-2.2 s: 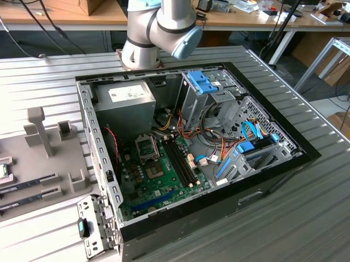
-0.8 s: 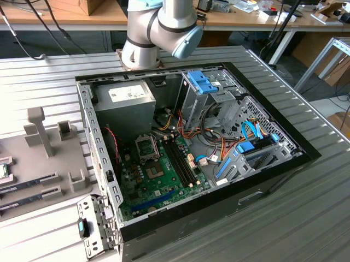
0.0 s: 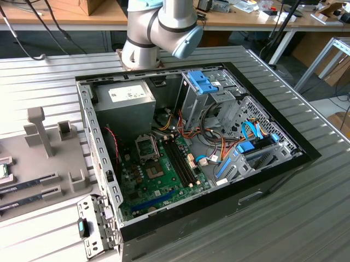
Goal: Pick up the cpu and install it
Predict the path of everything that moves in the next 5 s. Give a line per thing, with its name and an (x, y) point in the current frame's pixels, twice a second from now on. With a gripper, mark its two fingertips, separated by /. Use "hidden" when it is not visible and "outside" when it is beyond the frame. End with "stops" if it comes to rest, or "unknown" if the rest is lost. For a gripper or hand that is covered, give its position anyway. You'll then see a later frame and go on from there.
gripper: outside outside outside outside outside outside outside outside (7, 131)/outside (11, 130)/outside (11, 130)/outside

